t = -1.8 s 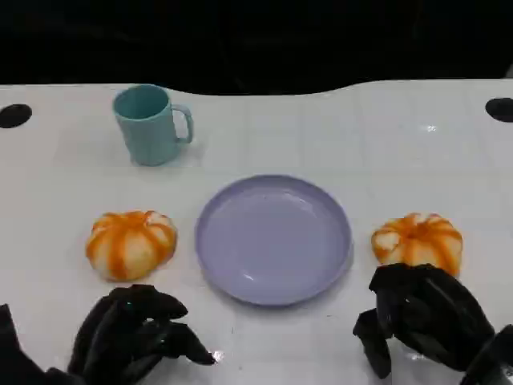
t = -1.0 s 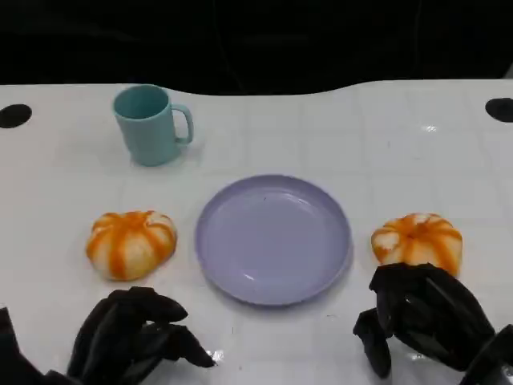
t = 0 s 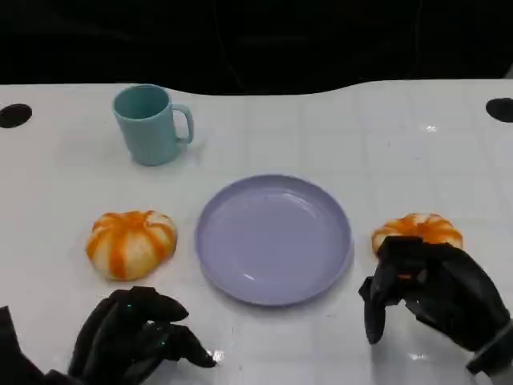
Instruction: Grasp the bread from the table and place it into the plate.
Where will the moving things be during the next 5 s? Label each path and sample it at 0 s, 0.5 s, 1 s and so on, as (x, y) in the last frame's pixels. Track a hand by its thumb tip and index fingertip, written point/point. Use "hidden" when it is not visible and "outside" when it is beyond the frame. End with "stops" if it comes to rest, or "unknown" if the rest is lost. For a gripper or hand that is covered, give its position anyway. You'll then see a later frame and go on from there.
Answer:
right black robot hand: (374, 342)/(375, 314) (382, 328)/(372, 271) (391, 314)/(369, 227) (400, 304)/(367, 193) (410, 306)/(370, 201) (419, 308)/(373, 209) (422, 303)/(371, 223) (418, 294)/(375, 228) (421, 289)/(380, 232) (424, 285)/(386, 243) (417, 273)/(382, 240)

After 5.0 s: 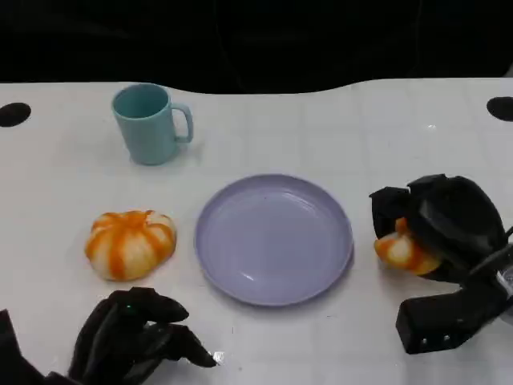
orange-striped bread bun: (412, 241) (402, 211) (356, 197) (323, 206) (290, 215) (263, 246) (241, 275) stops
left black robot hand: (215, 364)/(188, 314) (216, 365)/(188, 315) (216, 369)/(189, 320) (218, 371)/(191, 322) stops
right black robot hand: (417, 273)/(382, 240) (387, 235)/(370, 210) (340, 221)/(323, 197) (319, 237)/(288, 197) (298, 254)/(254, 196) (291, 265)/(242, 192) (288, 273)/(236, 184) (309, 266)/(274, 199) (334, 268)/(318, 227) (358, 309)/(344, 269) (382, 350)/(369, 311)

